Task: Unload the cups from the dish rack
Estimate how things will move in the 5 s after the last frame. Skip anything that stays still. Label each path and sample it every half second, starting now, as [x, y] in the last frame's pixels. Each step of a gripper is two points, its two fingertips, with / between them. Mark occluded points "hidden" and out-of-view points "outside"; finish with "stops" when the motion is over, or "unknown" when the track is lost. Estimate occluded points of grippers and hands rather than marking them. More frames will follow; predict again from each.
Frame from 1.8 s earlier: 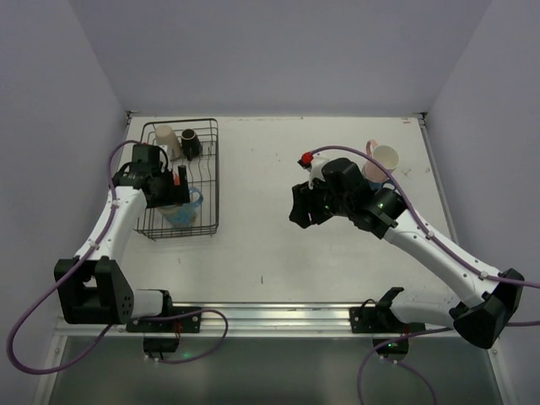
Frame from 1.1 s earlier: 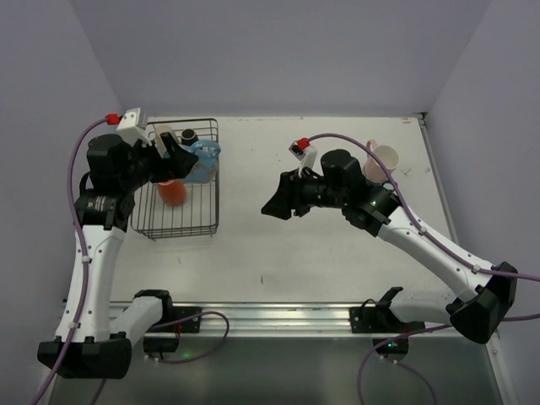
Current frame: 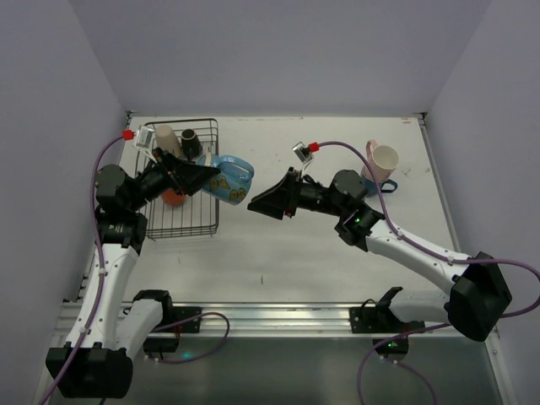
light blue butterfly mug: [225, 179] [224, 178] [225, 179] [225, 180] [225, 181] [225, 181] [226, 181] [233, 185] [237, 189] [248, 190] [267, 200]
robot's left gripper: [208, 164]/[218, 168] [207, 164]/[218, 167] [207, 162]/[217, 166] [207, 163]/[217, 168] [208, 164]/[217, 170] [209, 169]/[218, 175] [211, 172]/[218, 177] [215, 176]/[222, 179] [216, 178]/[223, 184] [211, 178]/[221, 190] [199, 176]/[216, 180]
robot's right gripper: [248, 206]/[251, 201] [244, 200]/[245, 195] [245, 205]/[246, 200] [246, 207]/[248, 202] [241, 202]/[241, 197] [233, 189]/[232, 187] [234, 188]/[233, 187] [239, 192]/[238, 191] [242, 195]/[242, 194] [251, 193]/[251, 192] [266, 200]/[267, 200]

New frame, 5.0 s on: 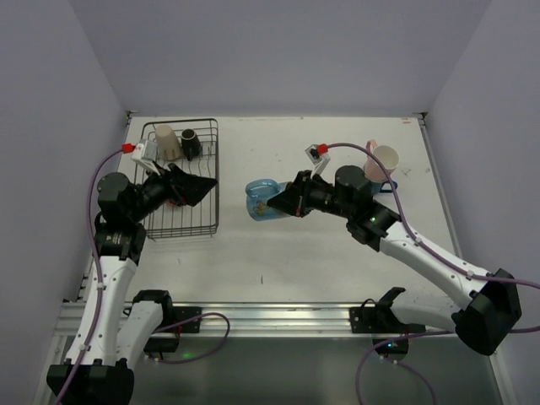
light blue butterfly mug: [269, 201] [319, 204] [334, 191] [337, 186] stops
orange mug: [174, 192] [174, 192] [174, 192] [174, 192] [174, 192] [174, 192] [174, 192] [174, 192] [174, 192] [175, 181] [192, 162]
robot's left gripper: [198, 176]/[216, 180] [197, 179]/[216, 178] [190, 186]/[211, 181] [168, 188]/[193, 178] [157, 191]/[184, 178] [148, 195]/[177, 183] [148, 194]/[177, 183] [156, 191]/[184, 181] [162, 190]/[183, 183] [161, 181]/[183, 173] [178, 163]/[196, 158]
robot's right gripper: [268, 201]/[269, 200] [314, 202]/[316, 202] [319, 179]/[321, 179] [324, 178]/[326, 178] [323, 183]/[325, 182] [320, 182]/[322, 182] [317, 163]/[332, 163] [321, 151]/[339, 151] [317, 164]/[334, 163] [289, 173]/[304, 171] [257, 170]/[263, 172]

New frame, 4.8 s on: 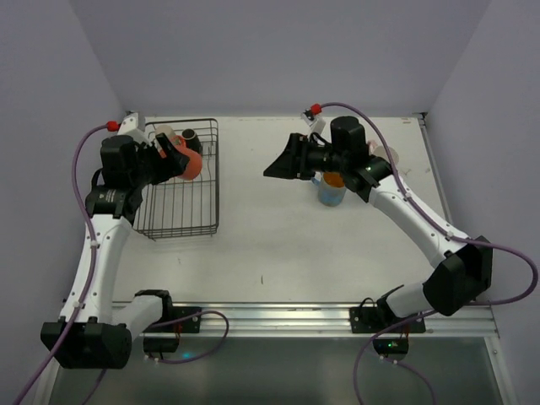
orange mug: [186, 163] [205, 161] [214, 160] [217, 160] [231, 164] [255, 172] [279, 183] [301, 193] [305, 194] [302, 193] [301, 193]
robot's left gripper: [167, 165]/[188, 158] [197, 166]/[209, 163] [203, 160]/[212, 160] [207, 165]/[213, 164] [210, 168]/[217, 168] [181, 167]/[201, 158] [170, 178]/[194, 164] [162, 170]/[188, 158] [159, 166]/[186, 155] [158, 164]/[185, 154] [161, 147]/[188, 139]
robot's right gripper: [265, 172]/[276, 173] [250, 164]/[251, 167] [244, 161]/[243, 165] [229, 158]/[228, 160] [229, 163]/[229, 163] [250, 171]/[251, 171] [285, 179]/[285, 179] [290, 192]/[291, 192] [295, 196]/[295, 196] [290, 194]/[293, 193] [285, 183]/[295, 179]

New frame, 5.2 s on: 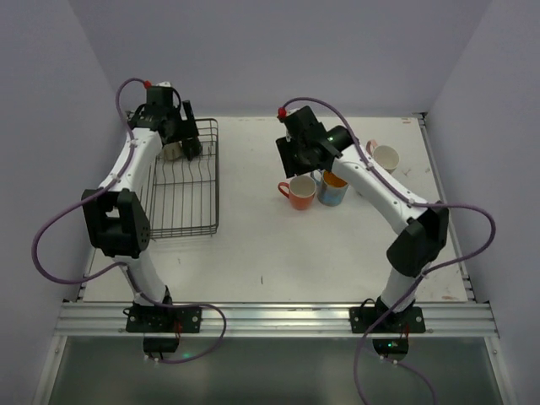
small black mug: [191, 143] [191, 143] [191, 143] [191, 143] [191, 143] [190, 137] [189, 112] [214, 154] [221, 185] [222, 188] [224, 193]
robot's left gripper: [168, 139]/[195, 133] [176, 138]/[202, 134] [179, 134]/[203, 131] [181, 136]/[203, 133] [182, 141]/[198, 138] [184, 139]/[199, 136] [175, 101]/[192, 97] [204, 150]/[216, 149] [214, 179]/[222, 189] [216, 182]/[222, 193] [218, 186]/[224, 197]
robot's right gripper: [288, 172]/[300, 169] [304, 180]/[316, 177] [307, 188]/[319, 184] [308, 192]/[321, 188] [311, 192]/[323, 188] [309, 192]/[321, 188] [300, 192]/[312, 189] [276, 182]/[284, 181] [265, 185]/[268, 187] [258, 180]/[256, 184] [247, 179]/[245, 183]

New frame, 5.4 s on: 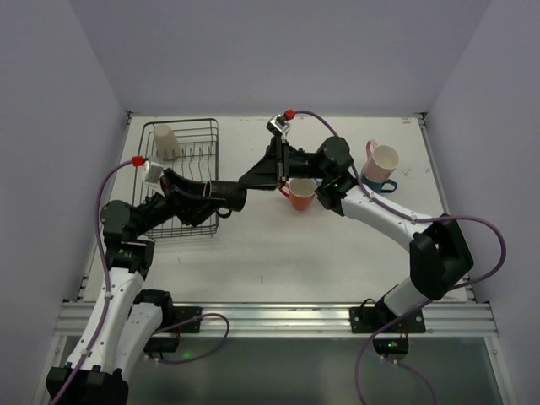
small black mug: [225, 196] [225, 196] [225, 196] [225, 196] [225, 192] [227, 192] [260, 194] [322, 210] [337, 223] [338, 228] [337, 229]
robot's left gripper: [220, 188]/[225, 199] [220, 188]/[225, 199] [220, 188]/[225, 199] [220, 188]/[225, 199] [219, 187]/[225, 198] [216, 182]/[228, 199] [163, 148]/[192, 144] [149, 159]/[179, 150] [147, 148]/[177, 141] stops
robot's right gripper: [239, 182]/[238, 185] [249, 188]/[249, 188] [248, 192]/[249, 192] [241, 188]/[240, 190] [233, 186]/[233, 186] [237, 193]/[237, 193] [257, 191]/[257, 191] [316, 209]/[316, 209] [333, 225]/[333, 225] [329, 229]/[330, 229] [328, 229]/[330, 229]

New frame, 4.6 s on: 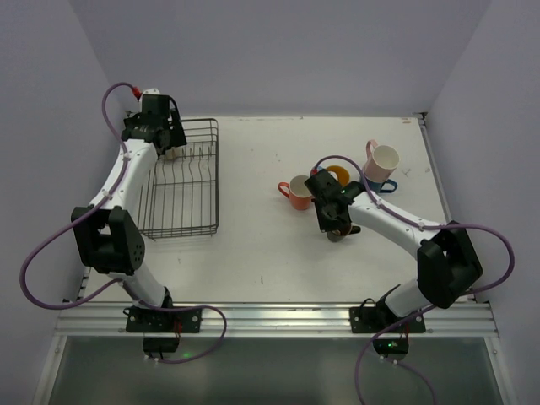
beige cup: [167, 142] [167, 142] [167, 142] [167, 142] [167, 142] [167, 142] [167, 142] [165, 127] [177, 123] [212, 153] [236, 168]
robot's left gripper: [145, 148]/[175, 140] [144, 149]/[173, 141] [142, 139]/[171, 131] [145, 141]/[172, 134] [150, 139]/[176, 132] [154, 138]/[176, 131] [157, 136]/[174, 131] [154, 120]/[171, 114] [163, 117]/[180, 110] [201, 153]/[211, 151] [224, 164]/[232, 166]
robot's right gripper: [329, 229]/[329, 229] [327, 229]/[330, 228] [319, 225]/[338, 222] [321, 211]/[343, 208] [318, 219]/[340, 215] [316, 220]/[337, 216] [317, 214]/[318, 214] [300, 200]/[300, 200] [272, 177]/[272, 177] [255, 159]/[263, 159] [252, 163]/[251, 164]

